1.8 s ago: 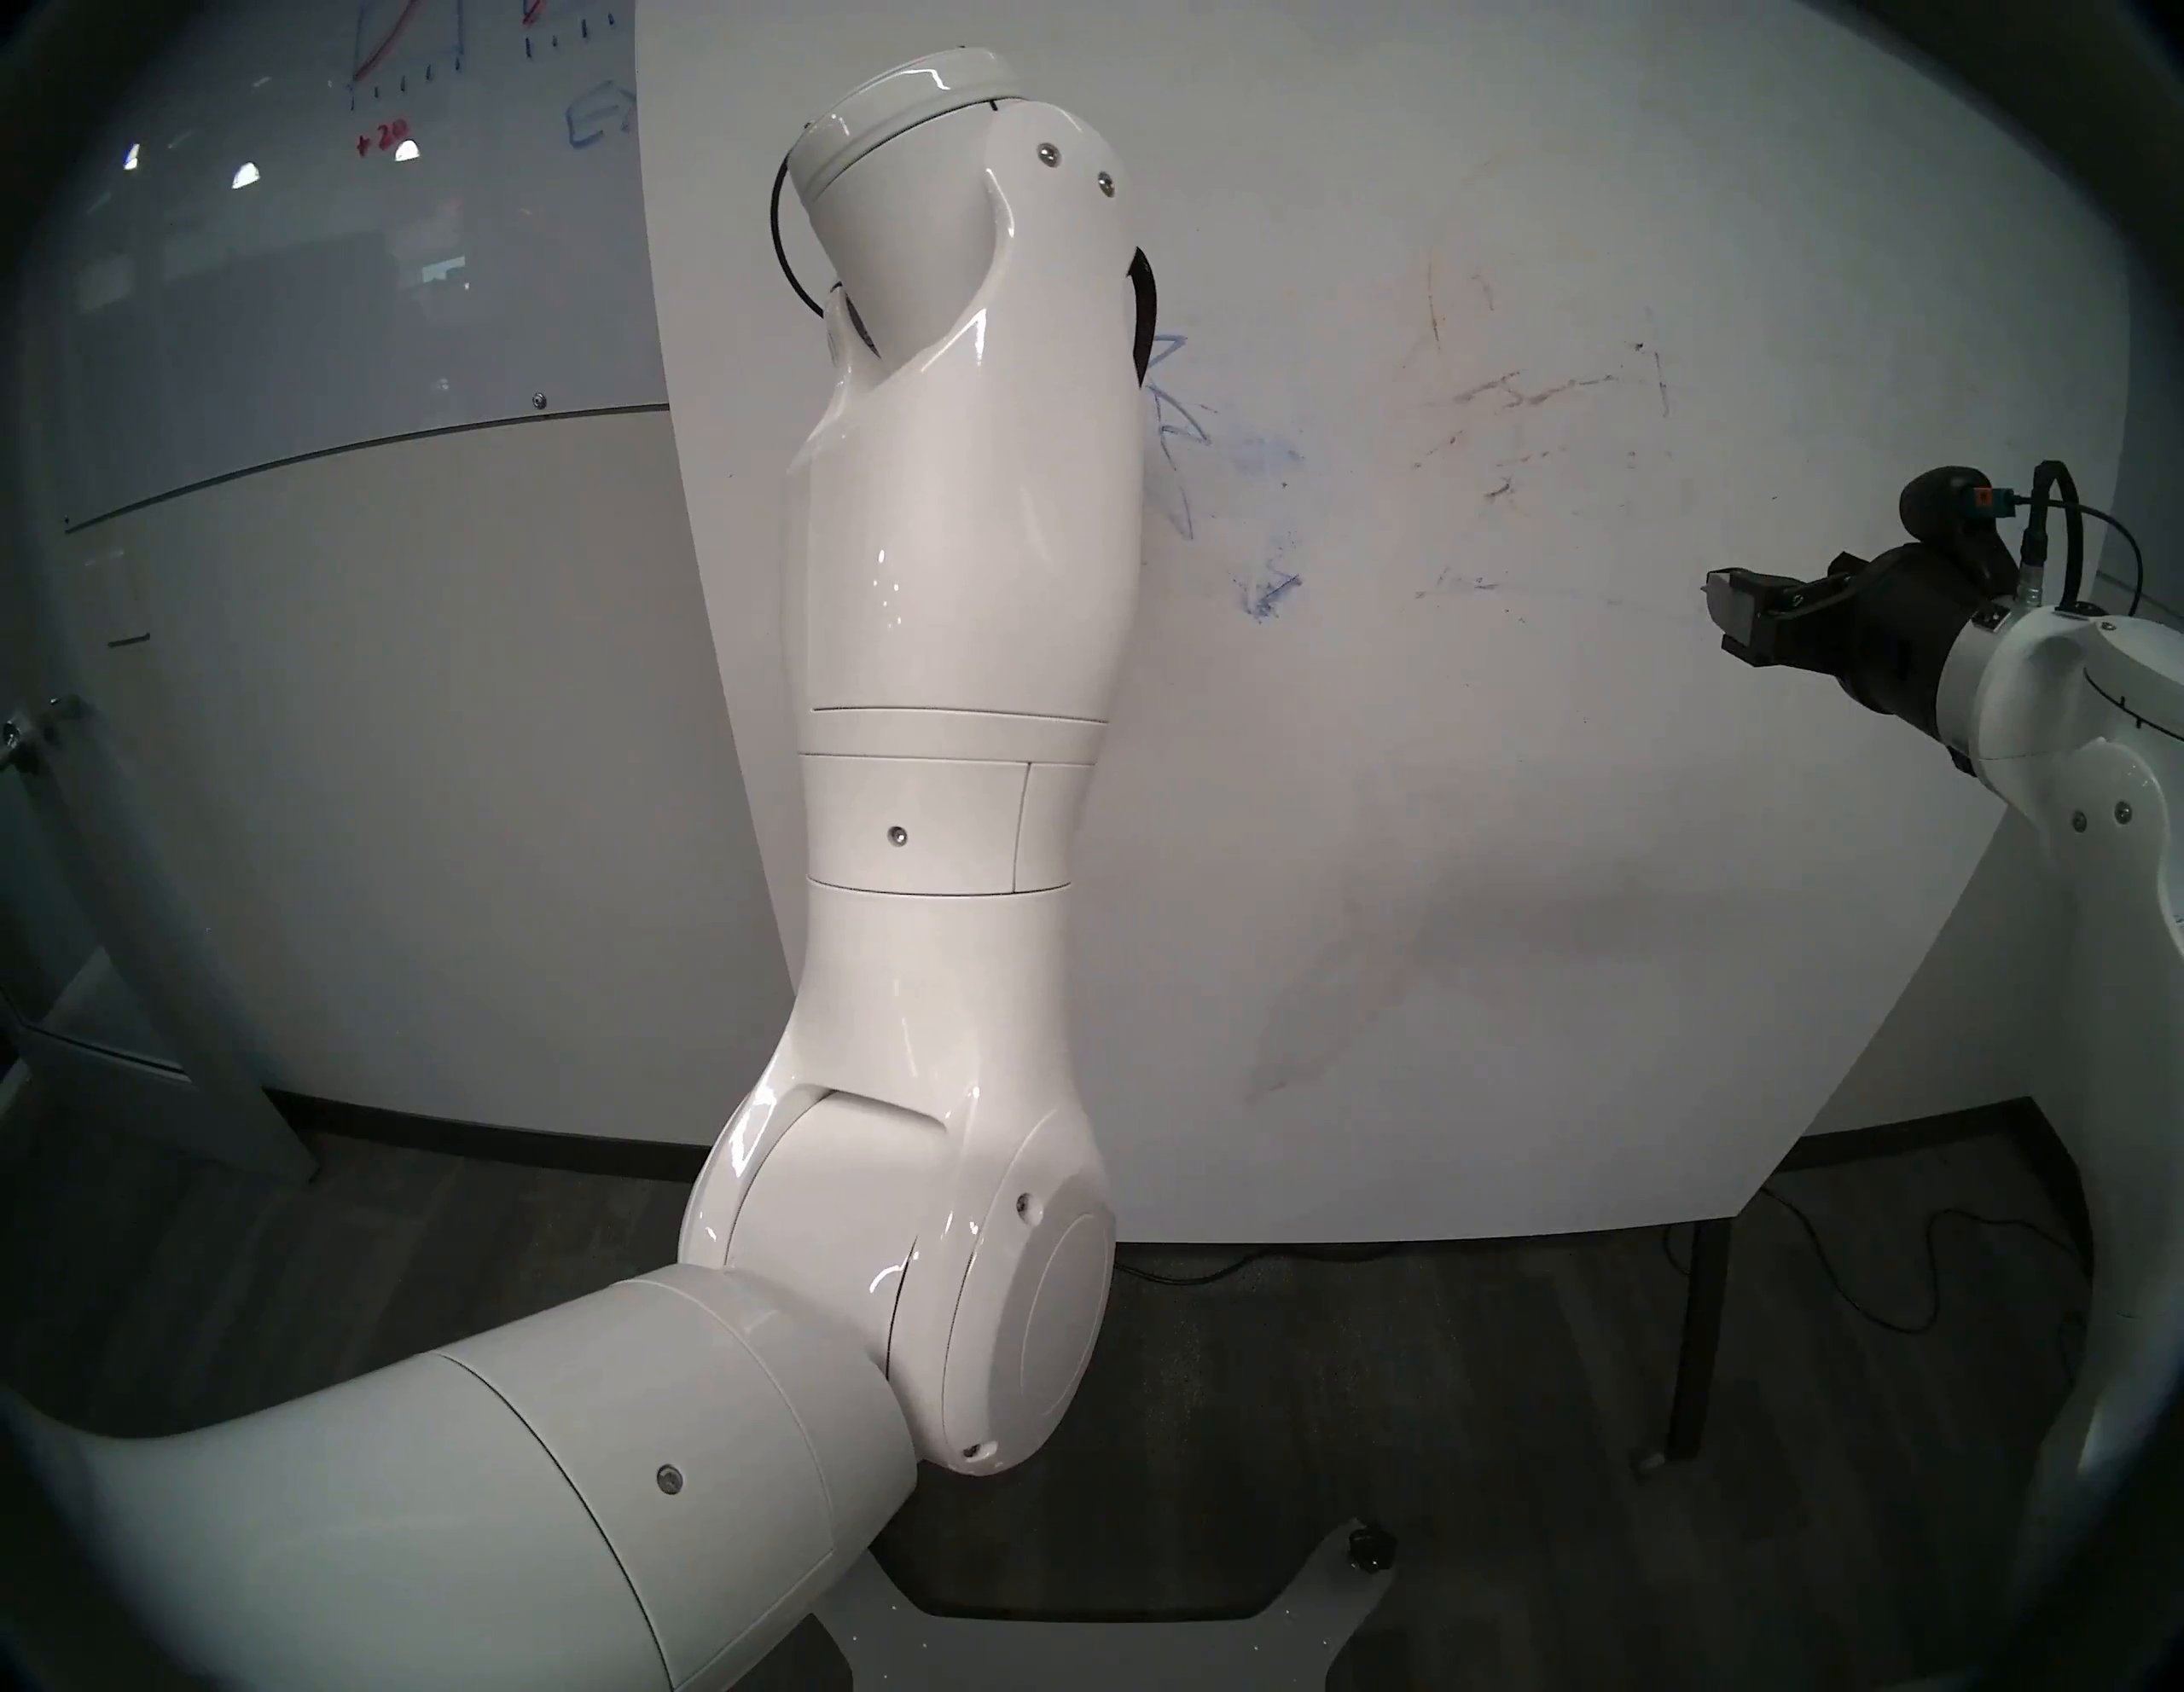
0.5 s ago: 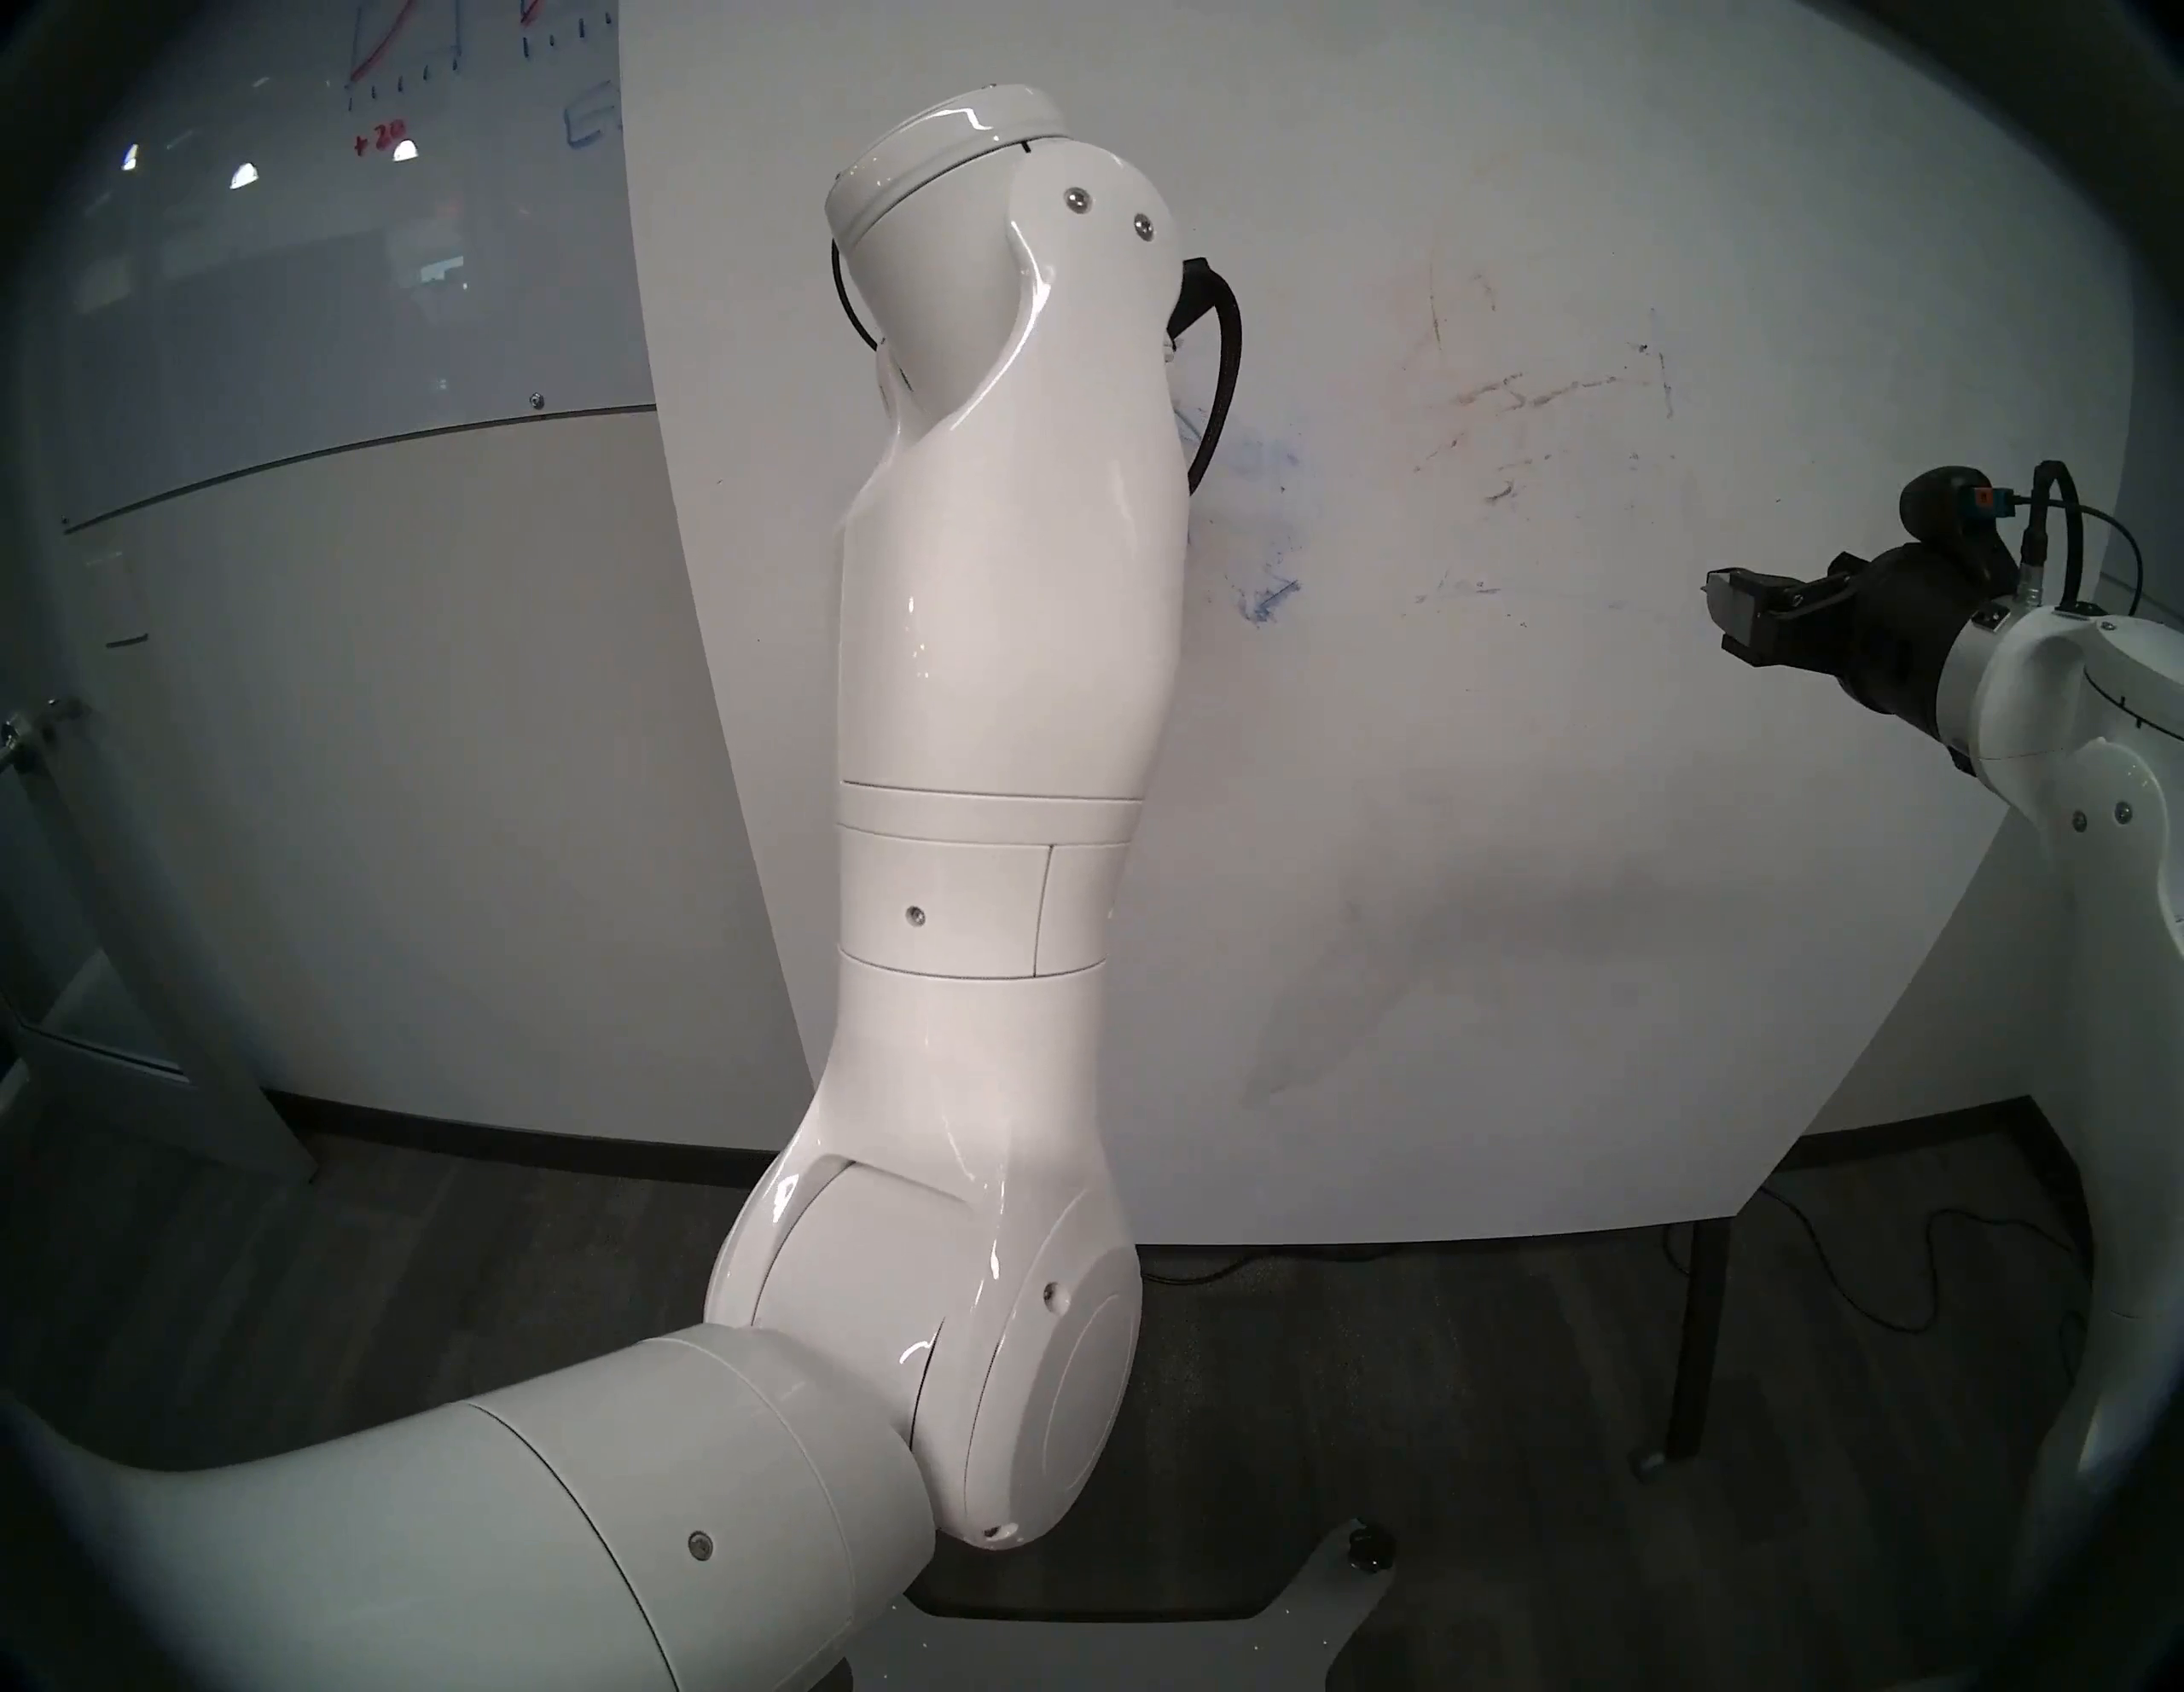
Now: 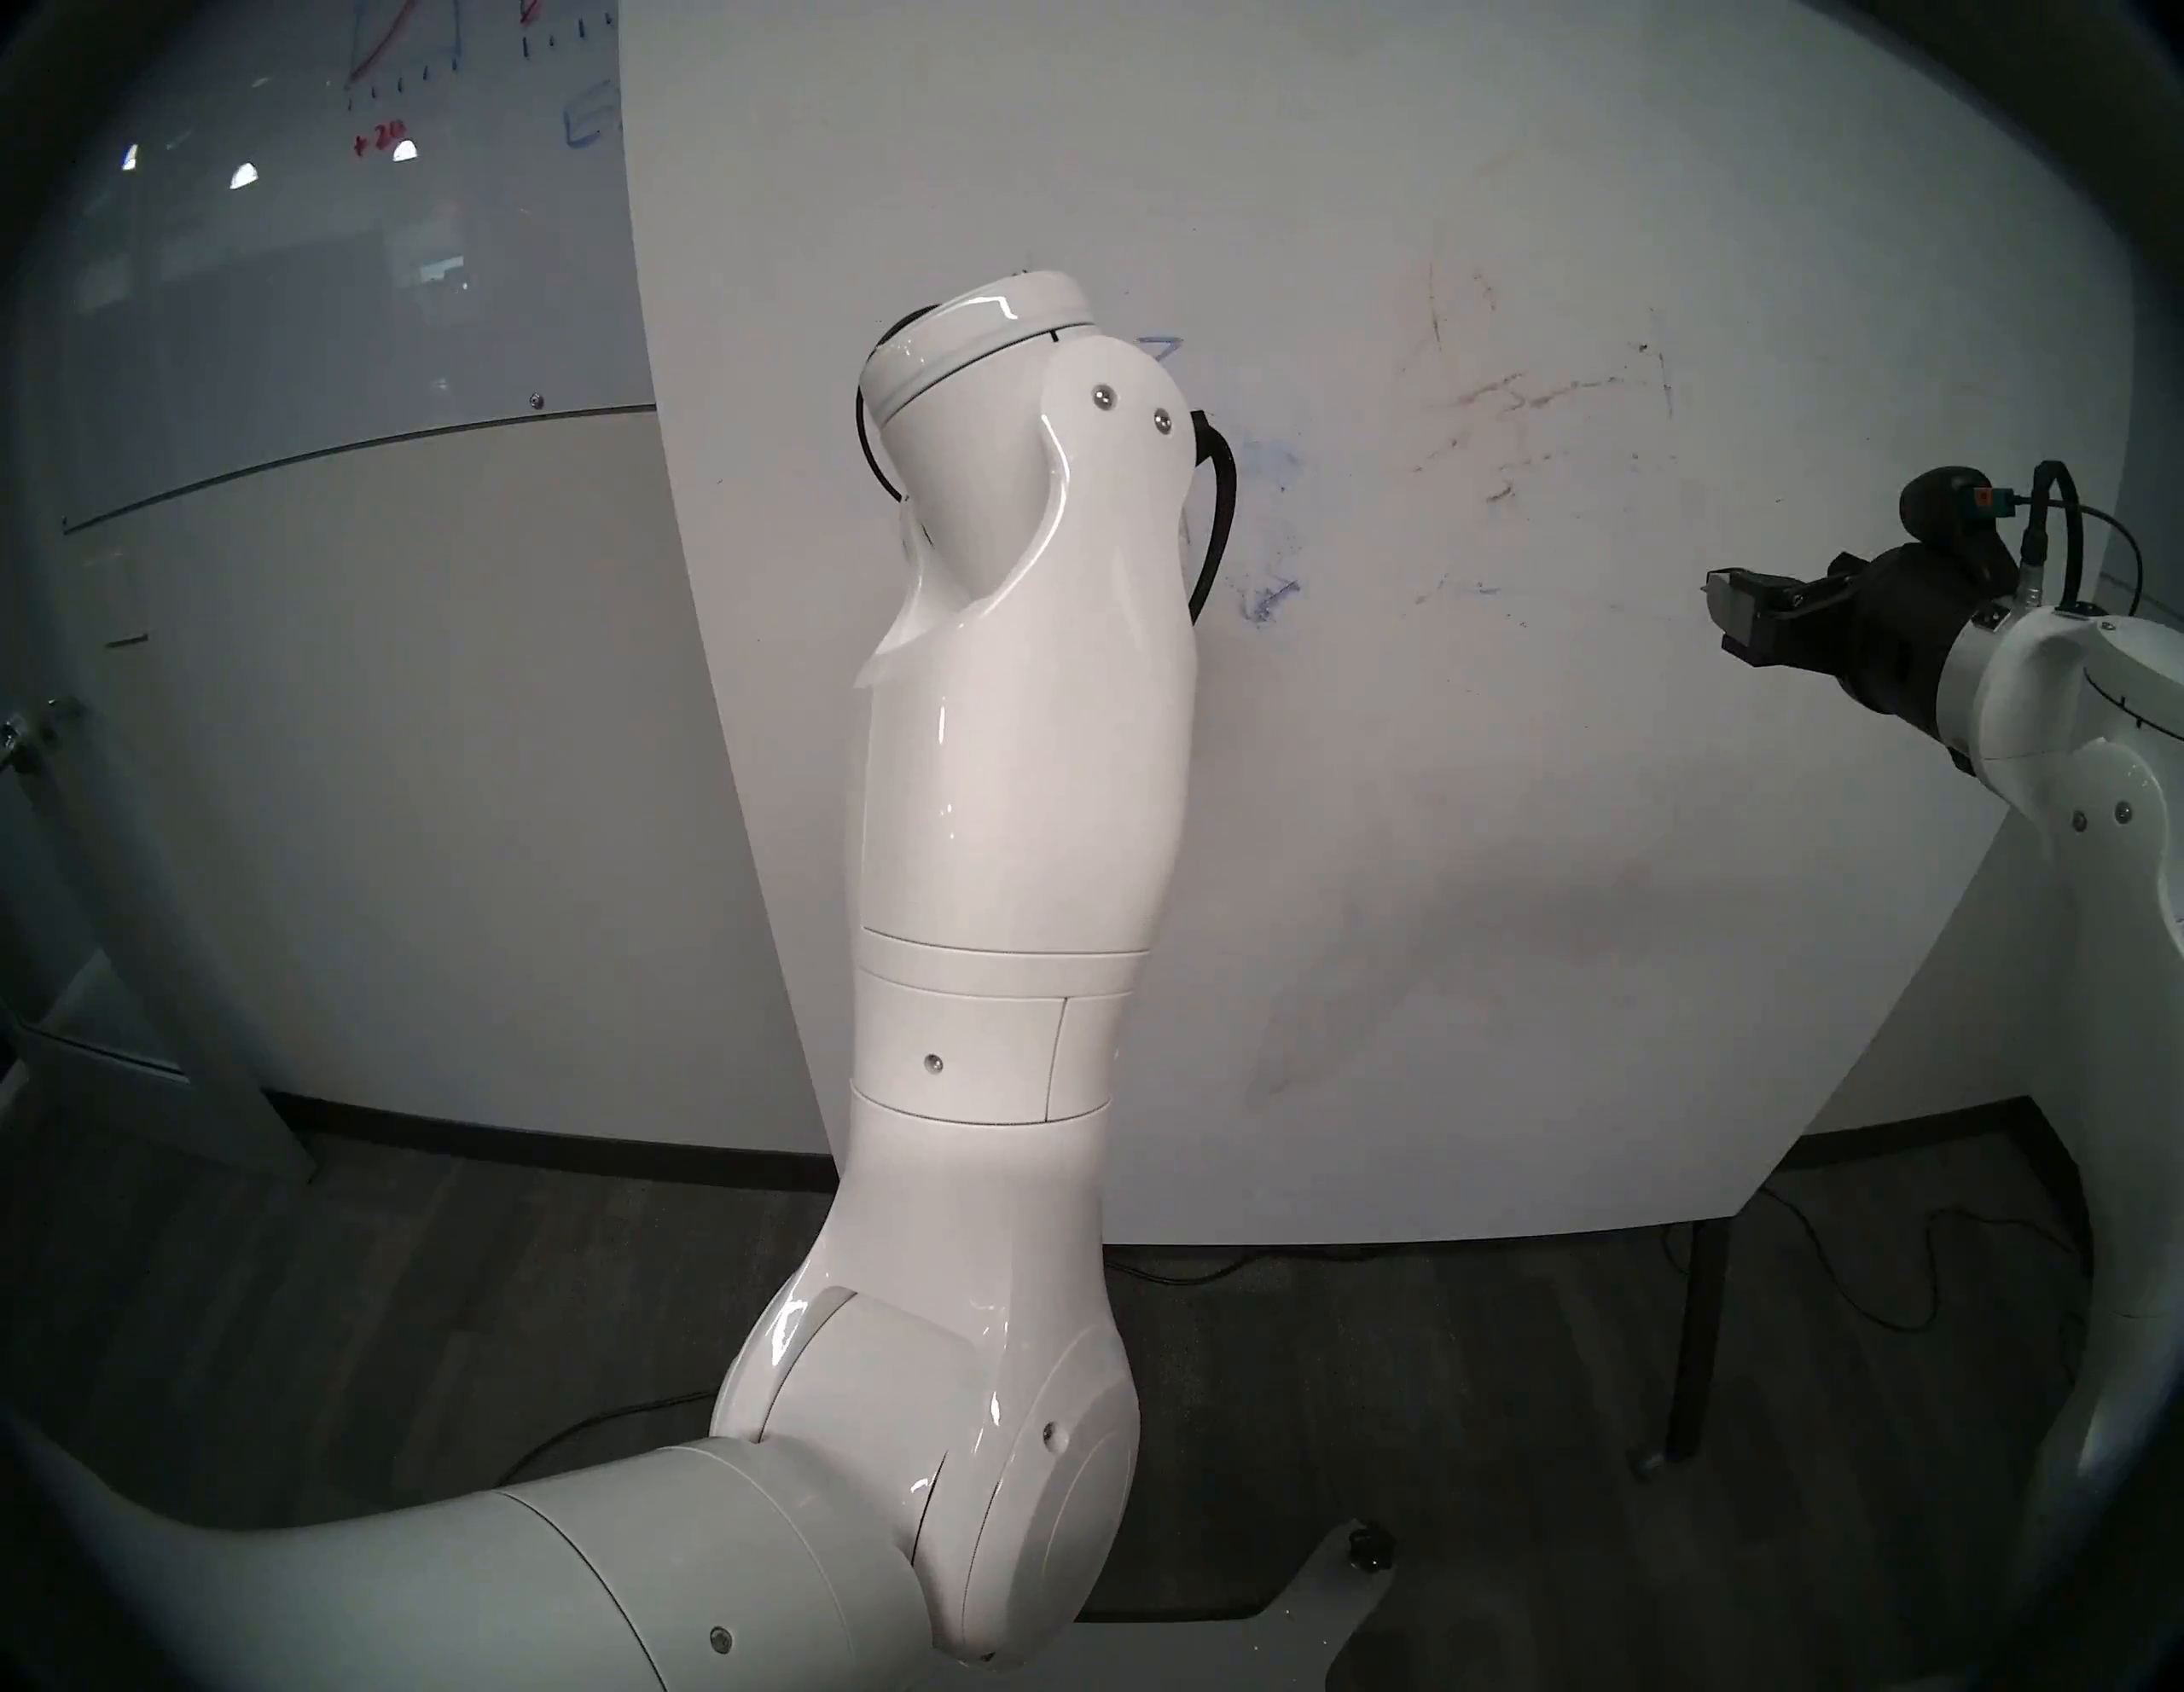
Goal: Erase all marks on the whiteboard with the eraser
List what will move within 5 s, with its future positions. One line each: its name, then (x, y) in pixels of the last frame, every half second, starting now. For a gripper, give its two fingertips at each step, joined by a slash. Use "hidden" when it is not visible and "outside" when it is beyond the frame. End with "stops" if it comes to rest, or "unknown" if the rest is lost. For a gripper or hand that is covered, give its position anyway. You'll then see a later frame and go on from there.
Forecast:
robot's left gripper: (1058, 498)/(1123, 468) (1077, 597)/(1139, 571) (1055, 651)/(1115, 627) (1050, 623)/(1109, 597) (1055, 598)/(1117, 575) (1059, 560)/(1123, 538) (1064, 473)/(1131, 450) (1068, 429)/(1136, 405) (1078, 400)/(1148, 378) (1102, 319)/(1176, 296) (1118, 278)/(1192, 256)

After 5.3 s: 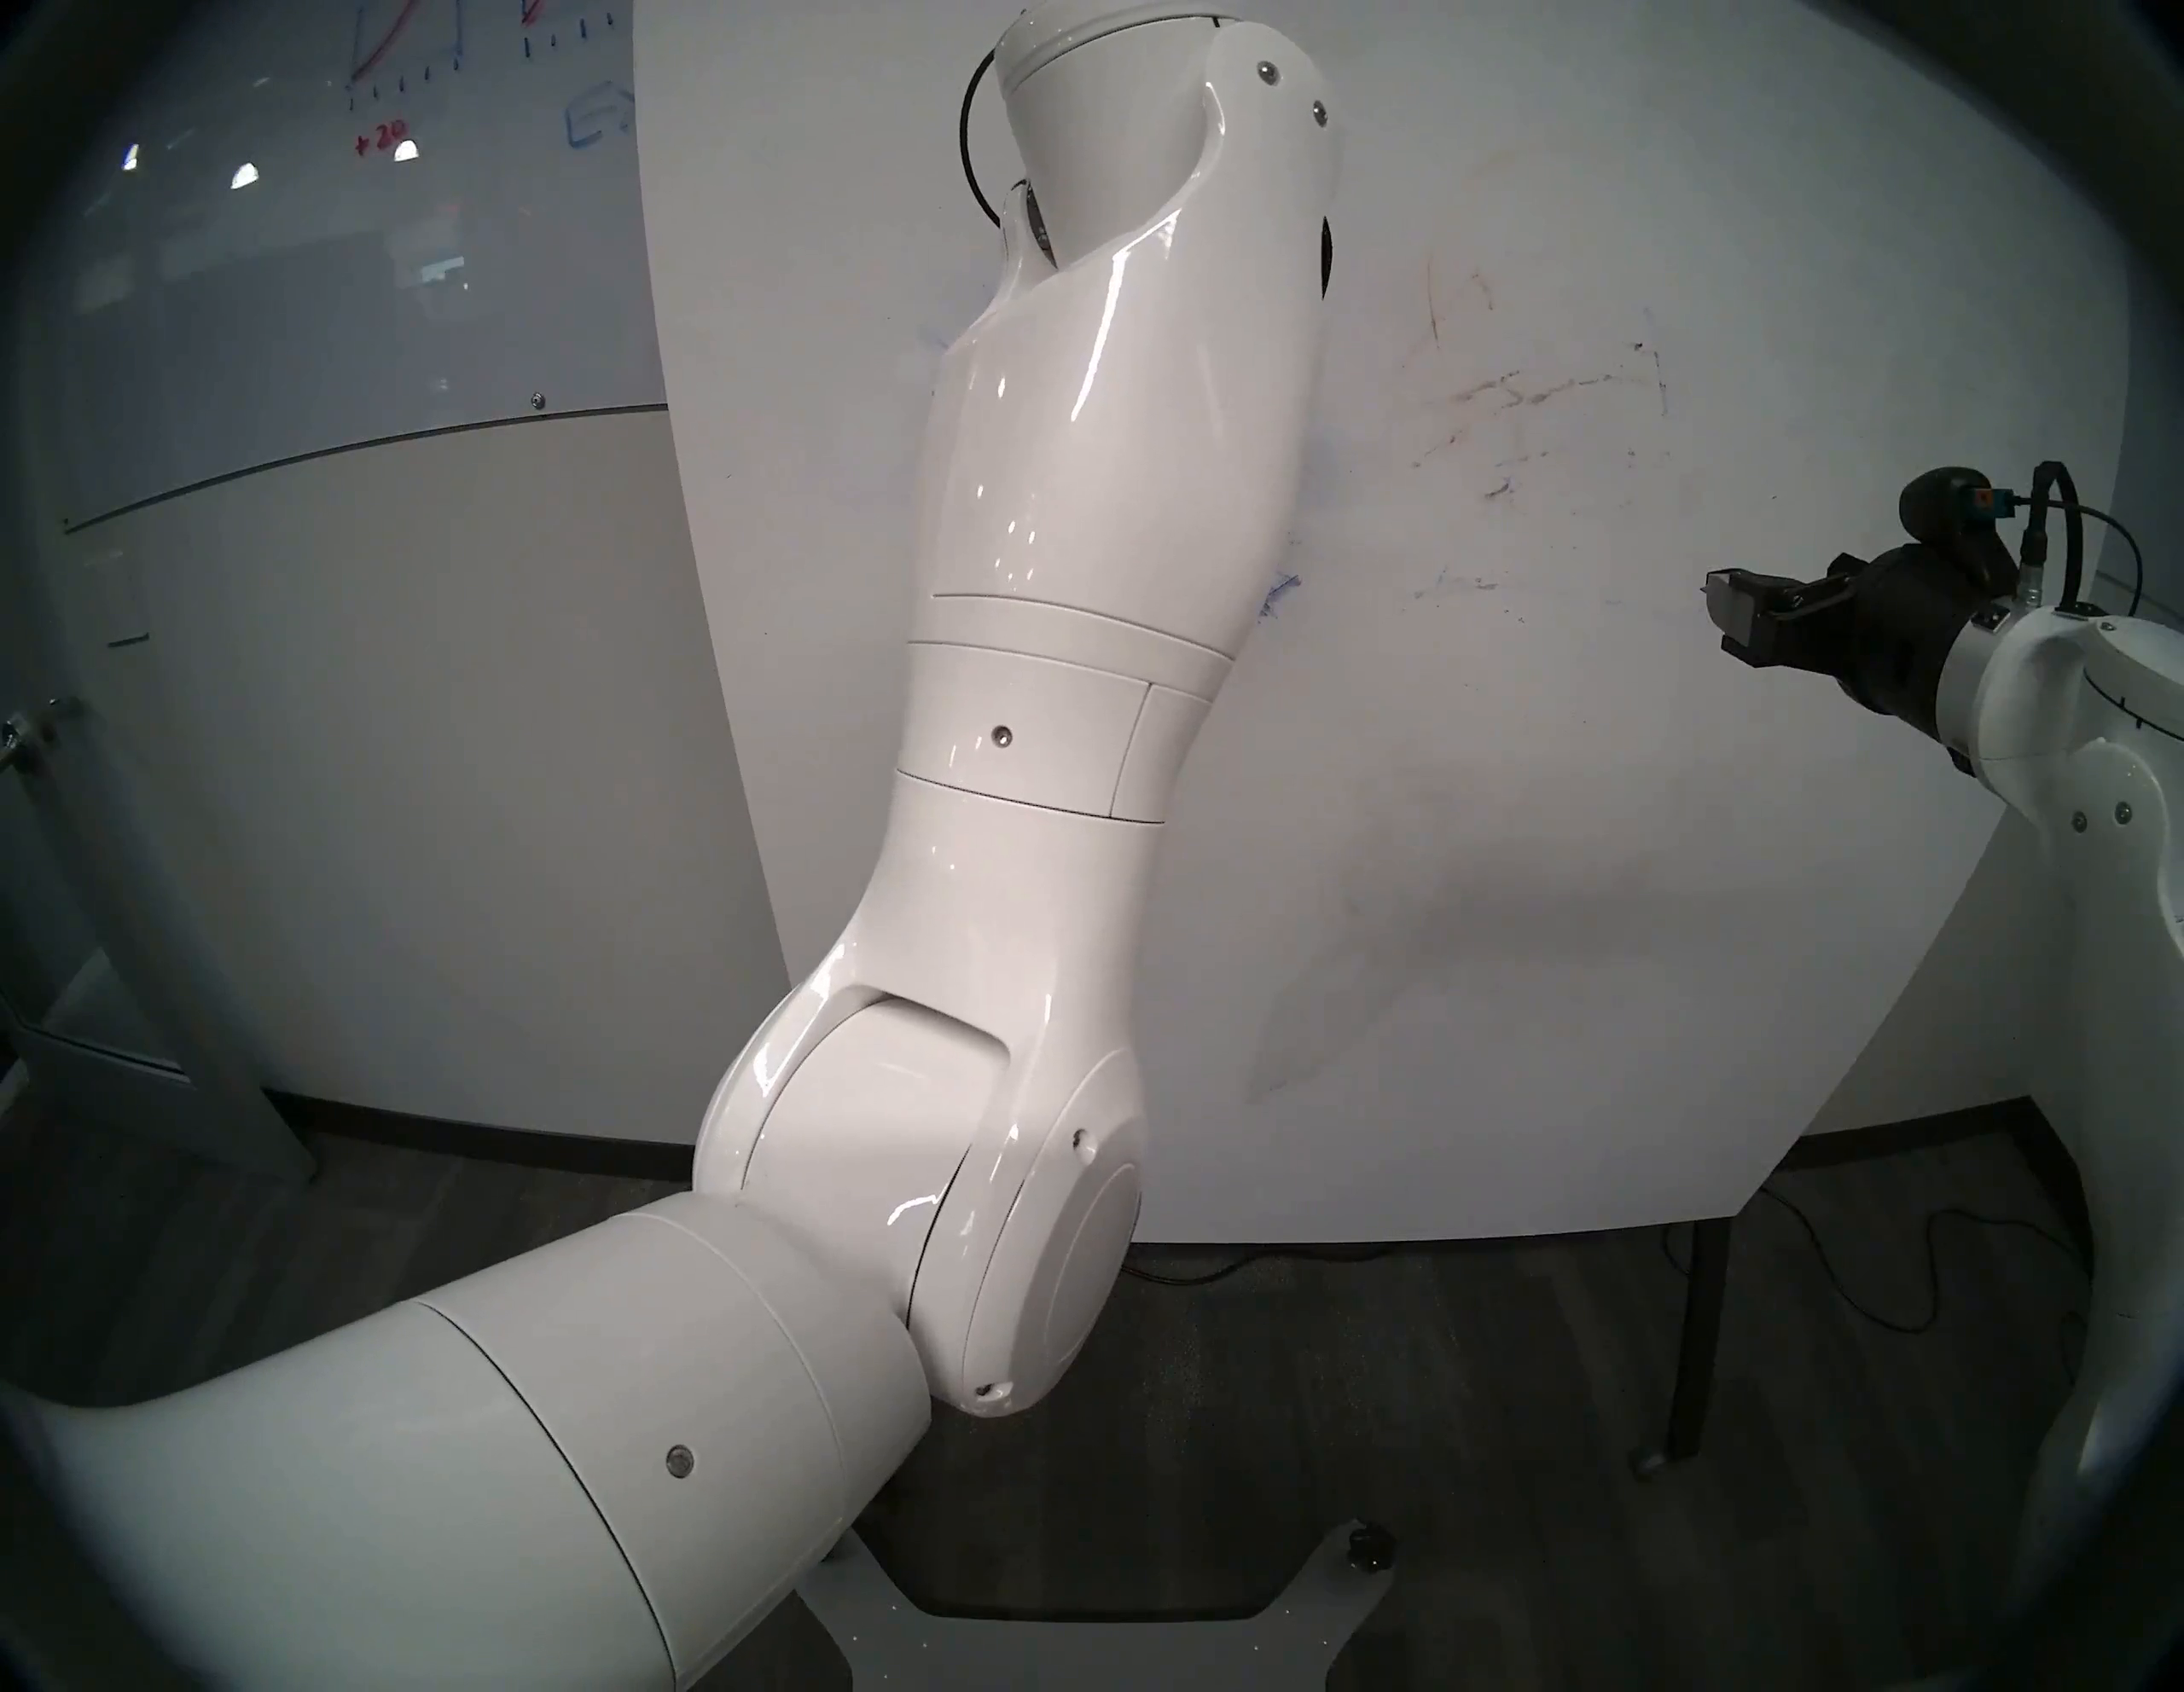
robot's left gripper: (1126, 279)/(1199, 256) (1181, 366)/(1254, 345) (1165, 483)/(1234, 462) (1106, 415)/(1181, 391) (1005, 407)/(1074, 381) (1010, 392)/(1092, 359) (1020, 371)/(1145, 323) (1022, 351)/(1151, 302) (1014, 335)/(1089, 305) (945, 297)/(1020, 261) (900, 278)/(972, 237)

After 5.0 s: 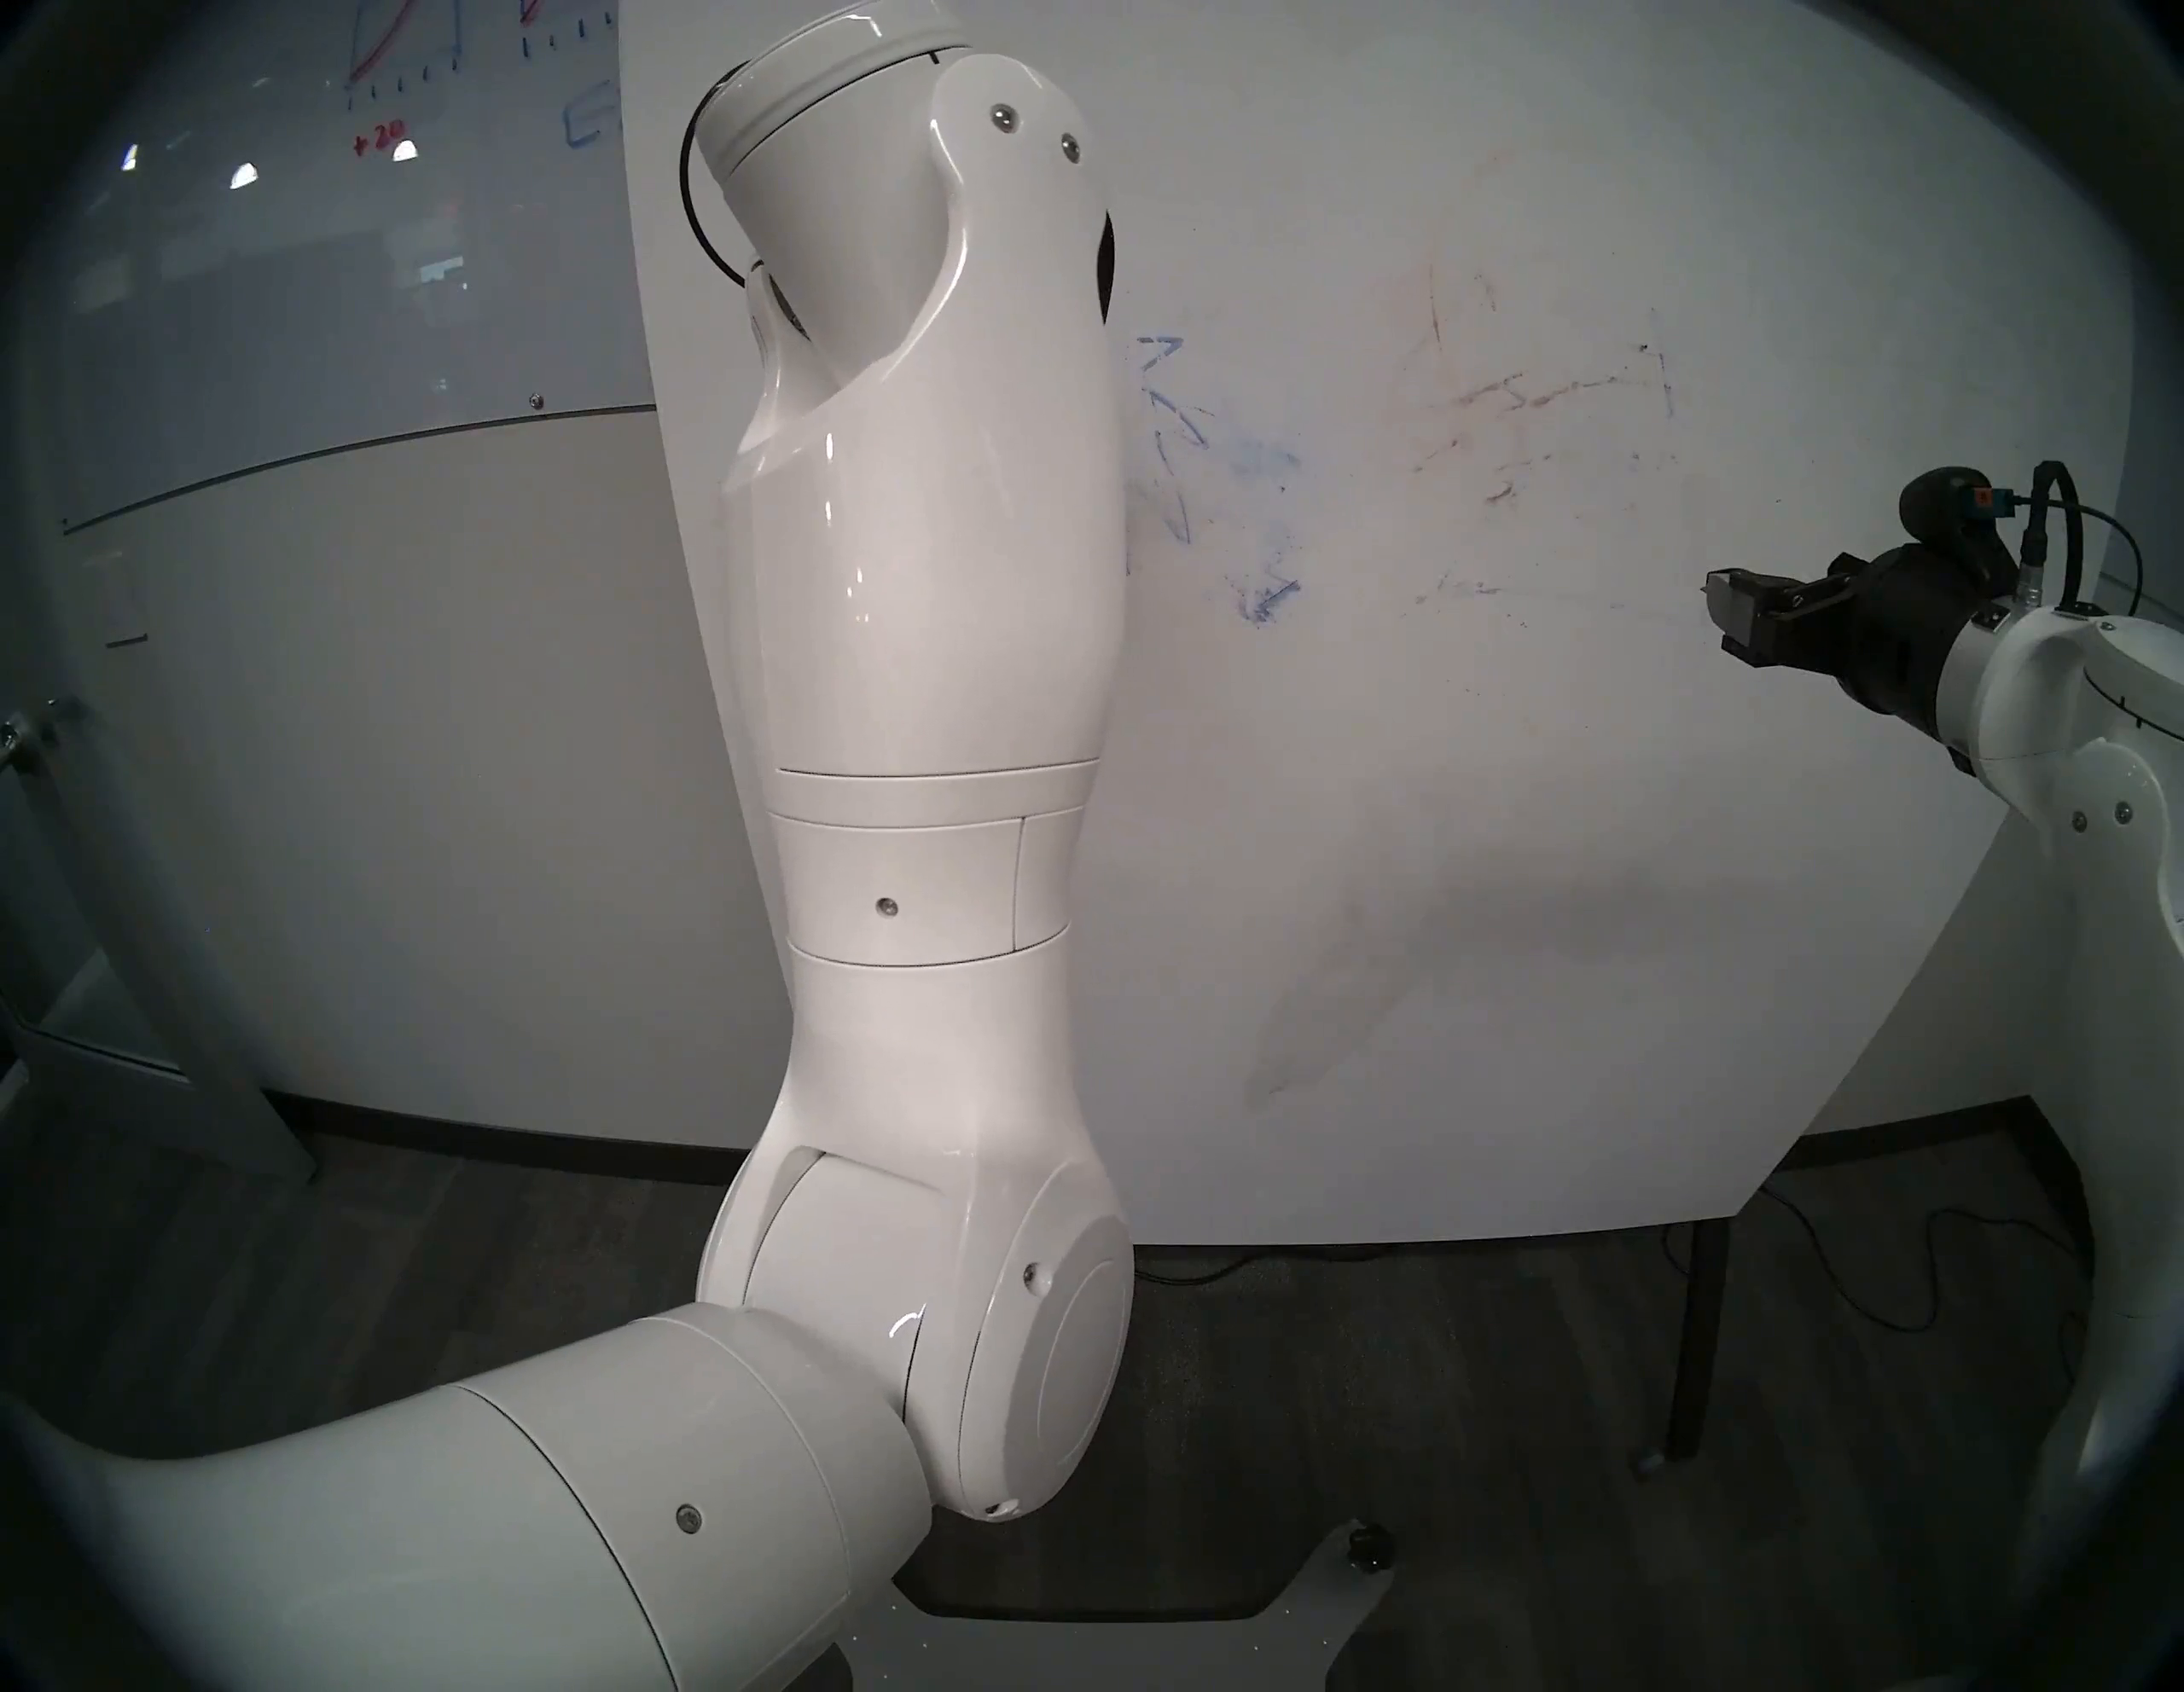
robot's left gripper: (900, 278)/(972, 237) (919, 282)/(989, 241) (961, 272)/(1032, 235) (1050, 274)/(1123, 240) (1062, 270)/(1136, 239) (1005, 287)/(1077, 256) (1020, 303)/(1090, 274) (1079, 294)/(1150, 268) (1177, 356)/(1248, 335) (1171, 383)/(1241, 363) (1165, 371)/(1236, 353)

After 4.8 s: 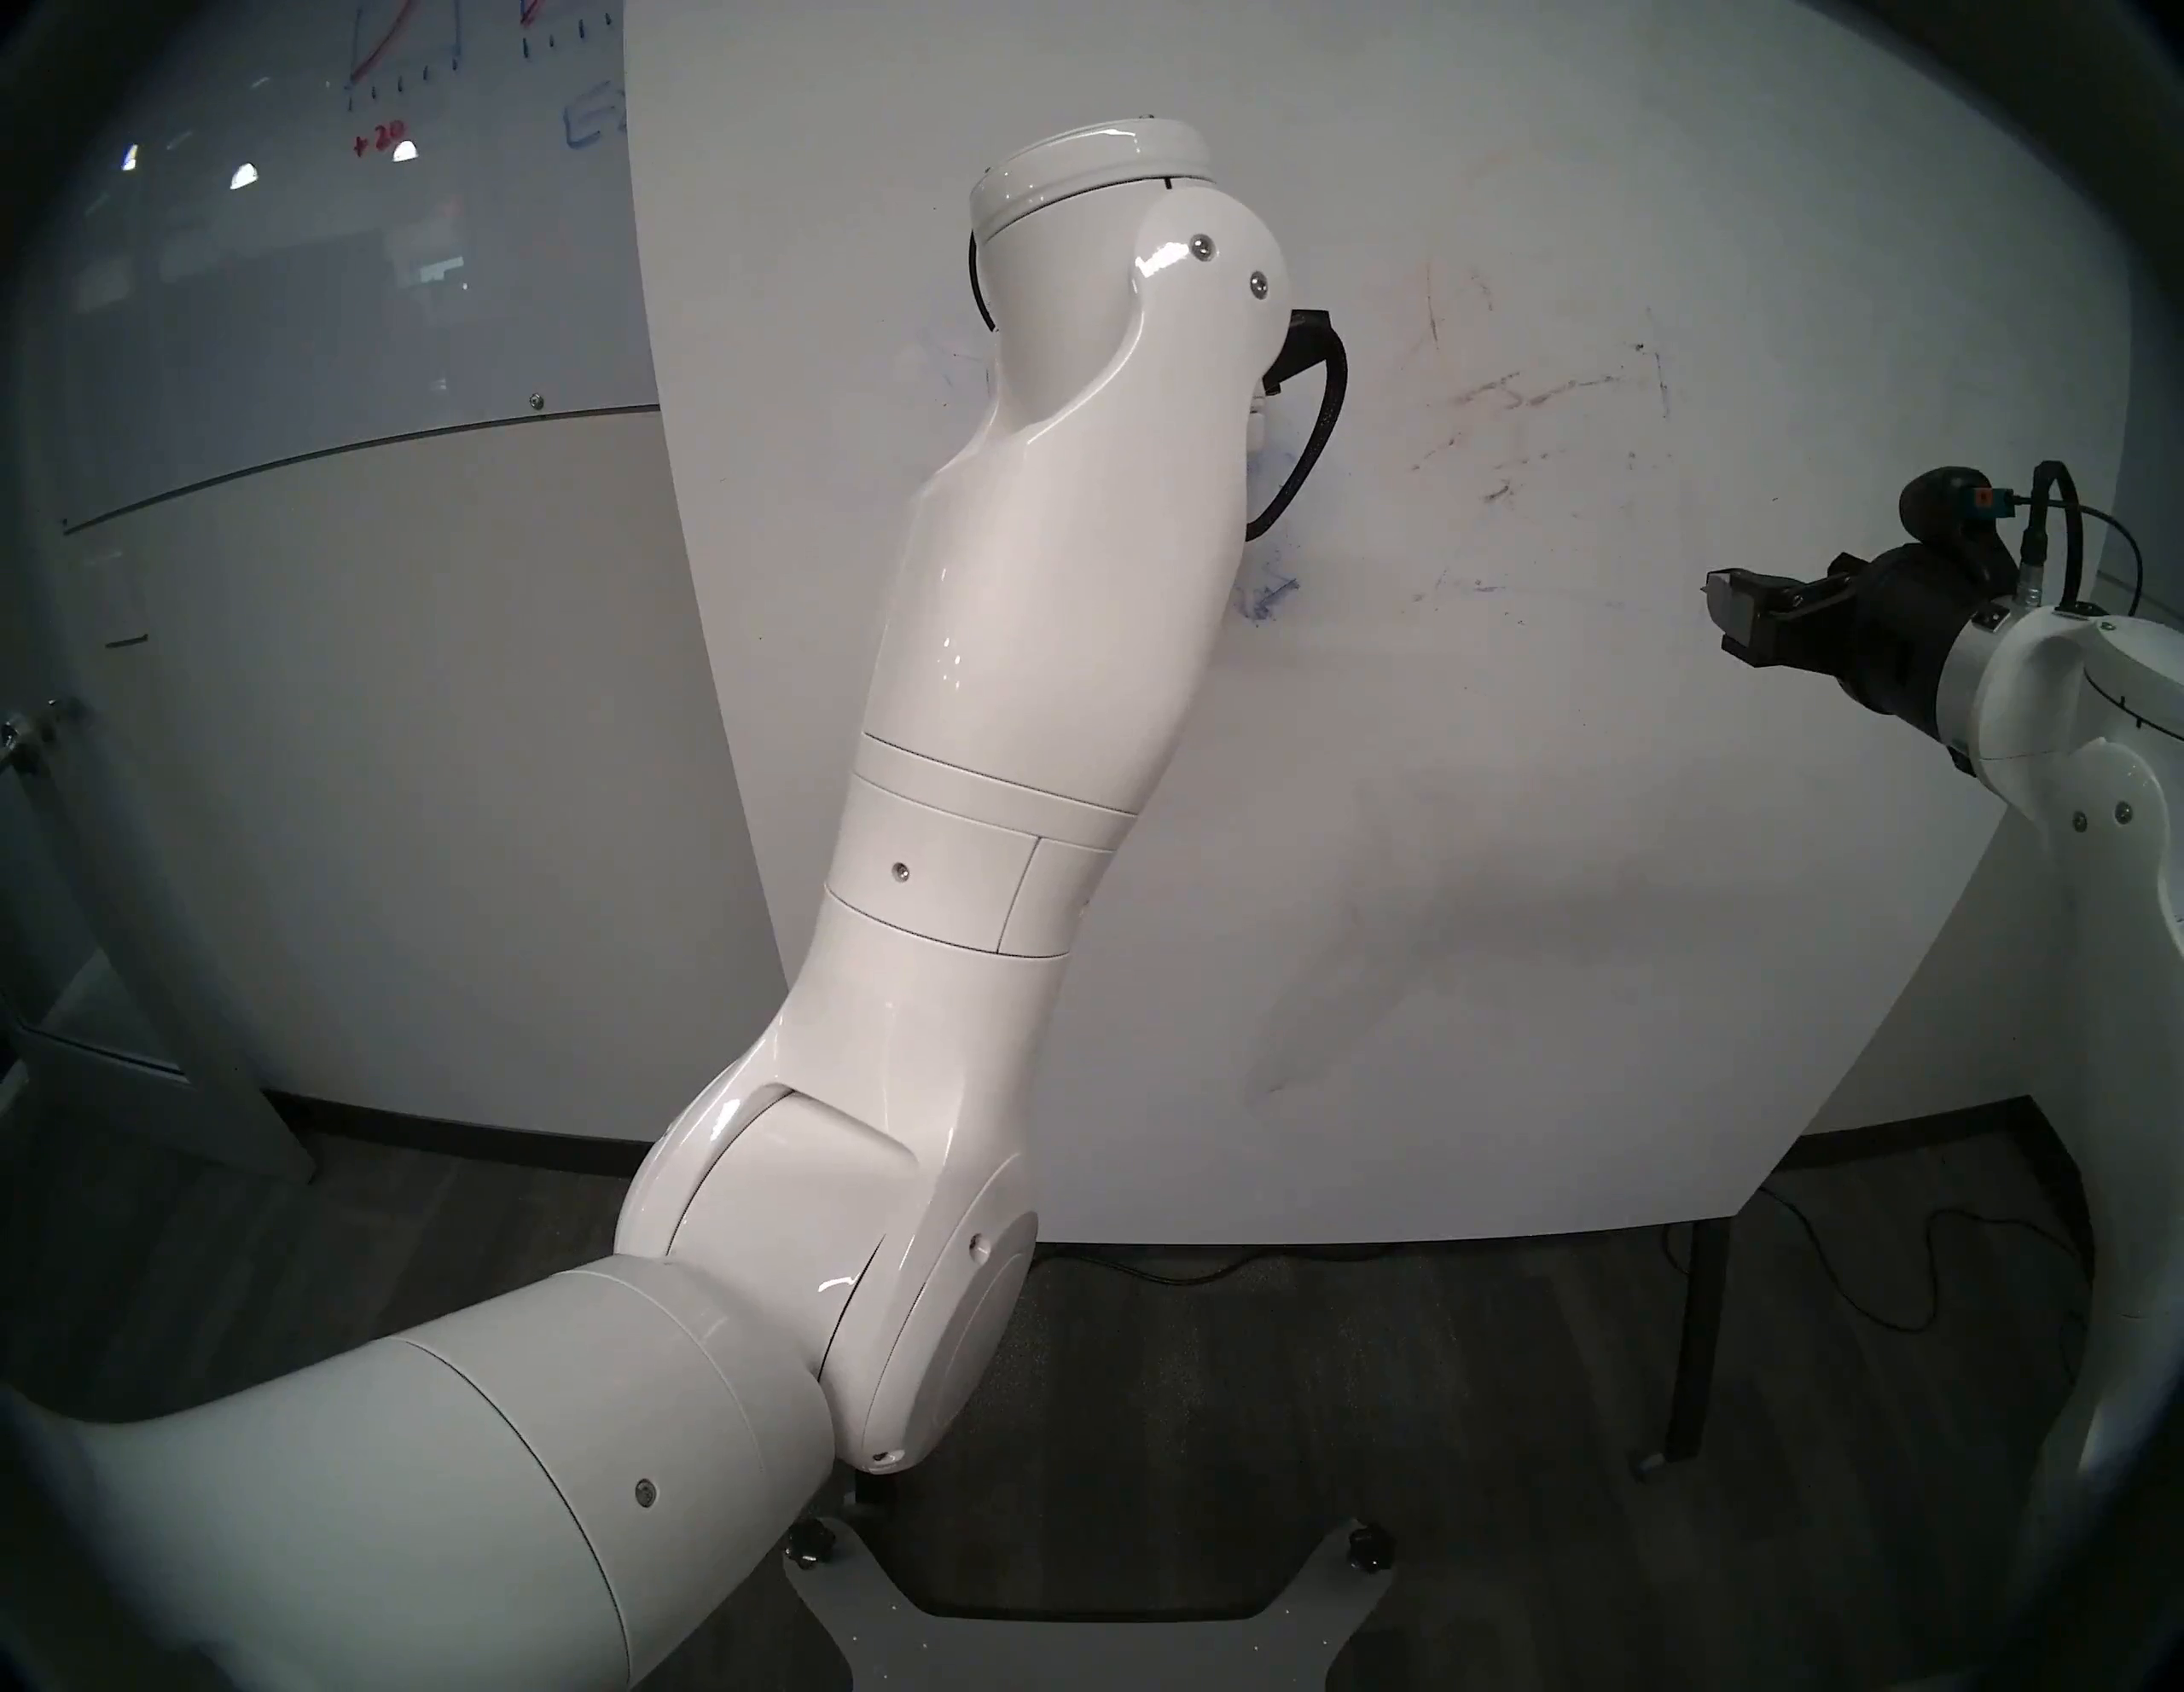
robot's left gripper: (1168, 381)/(1238, 362) (1159, 354)/(1229, 336) (1124, 301)/(1197, 282) (1103, 261)/(1174, 244) (1112, 275)/(1181, 253) (1139, 353)/(1205, 330) (1145, 385)/(1211, 362) (1150, 353)/(1215, 333) (1158, 326)/(1223, 308) (1189, 279)/(1209, 274) (1145, 212)/(1283, 183)

